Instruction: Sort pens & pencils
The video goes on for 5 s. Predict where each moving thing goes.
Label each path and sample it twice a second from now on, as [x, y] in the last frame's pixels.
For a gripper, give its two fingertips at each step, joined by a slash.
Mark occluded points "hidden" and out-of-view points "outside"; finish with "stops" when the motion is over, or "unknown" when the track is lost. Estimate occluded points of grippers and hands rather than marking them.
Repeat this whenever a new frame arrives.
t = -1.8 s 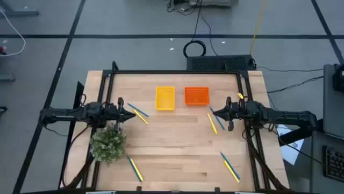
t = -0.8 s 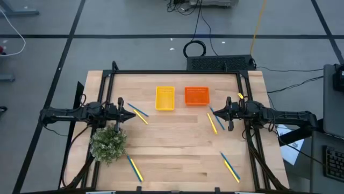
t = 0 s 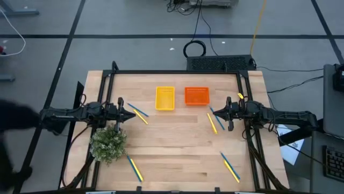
robot's left gripper: [136, 115]/[136, 116] [136, 115]/[136, 116] [136, 115]/[136, 116] [136, 115]/[136, 116] [136, 115]/[136, 116] [136, 114]/[136, 115] [134, 104]/[134, 105] [142, 109]/[143, 114] [143, 115]/[143, 122] [146, 115]/[146, 122] [147, 115]/[147, 122]

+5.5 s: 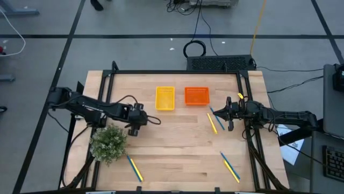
yellow pen: hidden [140, 117] [140, 117] [142, 115] [146, 115] [149, 116] [152, 117] [153, 118] [150, 117] [142, 114] [133, 110]
robot's left gripper: [143, 117]/[142, 124] [136, 111]/[134, 118] [136, 112]/[134, 118] [138, 110]/[137, 114] [139, 113]/[137, 117] [142, 112]/[141, 116] [152, 110]/[154, 114] [153, 112]/[156, 117] [150, 115]/[151, 117] [145, 117]/[146, 117] [147, 110]/[147, 110]

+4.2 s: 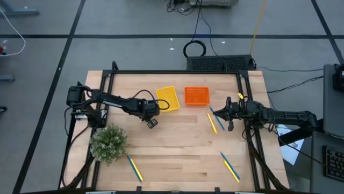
yellow pen: [147, 116] [138, 112] [130, 109] [123, 106] [123, 106] [123, 106] [122, 107] [122, 107] [122, 108] [123, 110] [124, 111]
robot's left gripper: [147, 116]/[148, 117] [145, 114]/[146, 115] [150, 107]/[150, 108] [135, 101]/[137, 104] [125, 101]/[129, 105] [125, 99]/[129, 102] [127, 100]/[130, 104] [126, 102]/[130, 106] [128, 104]/[129, 105] [129, 103]/[130, 104] [131, 105]/[132, 106]

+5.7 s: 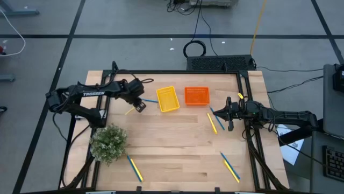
yellow pen: [132, 109] hidden hidden [160, 95] [165, 97] [170, 98] [170, 100] [168, 101] stops
robot's left gripper: [140, 102]/[141, 103] [159, 95]/[160, 96] [169, 93]/[169, 95] [162, 90]/[162, 91] [162, 90]/[162, 92] [172, 92]/[173, 94] [178, 90]/[178, 91] [171, 88]/[172, 89] [170, 90]/[171, 91] [169, 88]/[173, 92] [164, 79]/[167, 83]

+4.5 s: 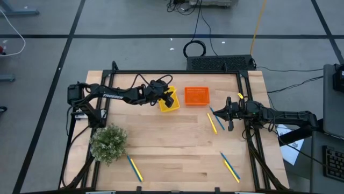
robot's left gripper: [169, 88]/[173, 92] [164, 79]/[167, 83] [149, 90]/[151, 96] [143, 97]/[144, 103] stops
robot's right gripper: [213, 115]/[213, 115] [213, 115]/[213, 115] [213, 115]/[213, 115] [213, 115]/[213, 115] [213, 112]/[213, 112] [219, 117]/[219, 117] [202, 122]/[202, 122] [207, 122]/[207, 122] [207, 126]/[207, 126] [211, 124]/[213, 122] [212, 124]/[214, 122]

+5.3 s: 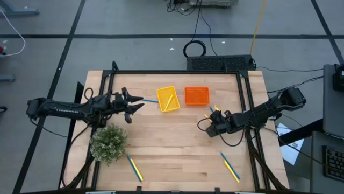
yellow pen: [211, 122] [203, 119] [195, 115] [188, 111] [185, 116] [183, 118] [183, 118] [183, 118] [183, 117] [170, 112] [156, 107]
robot's left gripper: [143, 98]/[144, 104] [143, 98]/[144, 104] [143, 98]/[144, 103] [160, 102]/[160, 107] [177, 113]/[176, 120] [180, 110]/[180, 117] [180, 111]/[180, 117] [184, 111]/[185, 117] [184, 114]/[184, 115] [180, 111]/[180, 112] [158, 104]/[158, 105]
robot's right gripper: [213, 123]/[213, 123] [209, 123]/[209, 123] [194, 121]/[194, 121] [187, 112]/[187, 111] [182, 116]/[182, 115] [182, 118]/[182, 117] [182, 117]/[182, 117] [182, 118]/[182, 117] [182, 118]/[182, 117] [183, 121]/[184, 114] [196, 119]/[196, 110]

